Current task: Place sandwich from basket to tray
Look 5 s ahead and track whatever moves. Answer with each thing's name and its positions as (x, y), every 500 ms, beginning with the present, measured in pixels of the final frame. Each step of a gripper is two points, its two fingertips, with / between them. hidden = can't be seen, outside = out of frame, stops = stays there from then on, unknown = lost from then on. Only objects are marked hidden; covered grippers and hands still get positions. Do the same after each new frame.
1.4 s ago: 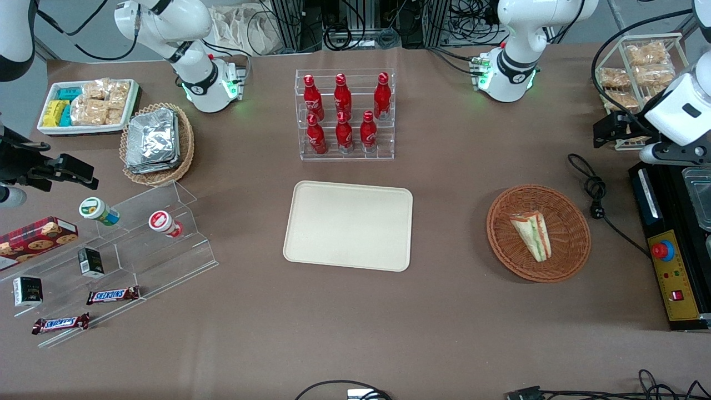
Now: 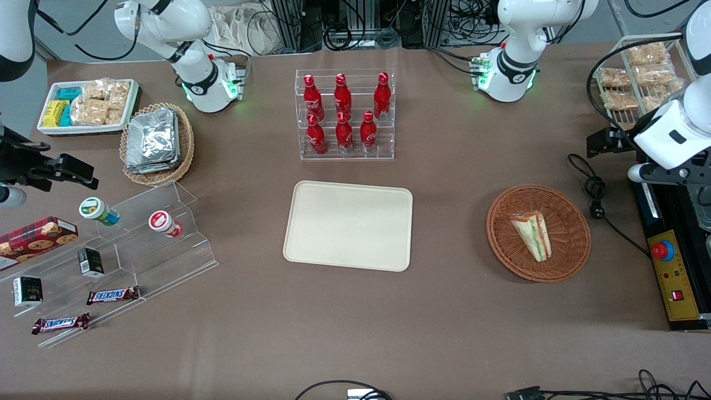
wrapped triangular sandwich: (533, 234) (533, 234) (533, 234) (533, 234) (534, 234) (534, 234) (537, 231) (553, 220) (523, 211) (479, 204) hidden
gripper: (589, 154)/(635, 157) (570, 187)/(610, 186) (550, 219)/(586, 215) (532, 235)/(563, 227) (525, 239)/(554, 230) (523, 235)/(547, 227) (531, 228)/(538, 226) (556, 215)/(562, 214) (517, 208)/(524, 208) (463, 204)/(470, 204) (423, 207)/(429, 208)

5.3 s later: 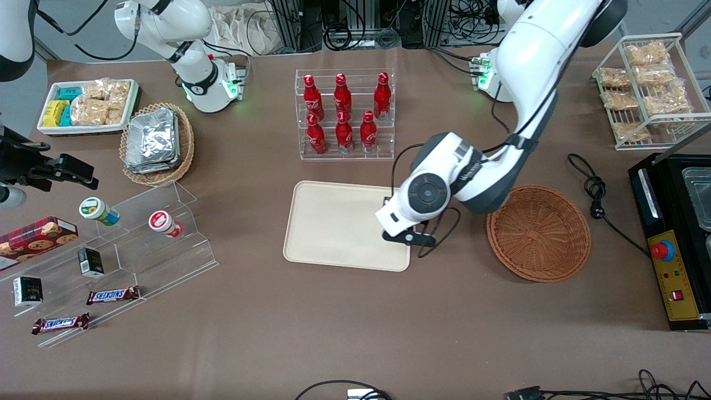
gripper: (404, 208)/(409, 209) (394, 210)/(400, 211) (393, 212)/(400, 213) (382, 213)/(409, 217) (405, 213)/(439, 215) (499, 182)/(543, 186) (570, 169)/(618, 174) (566, 160)/(612, 165) (564, 153)/(610, 157) (577, 153)/(623, 155) (587, 148)/(637, 150)

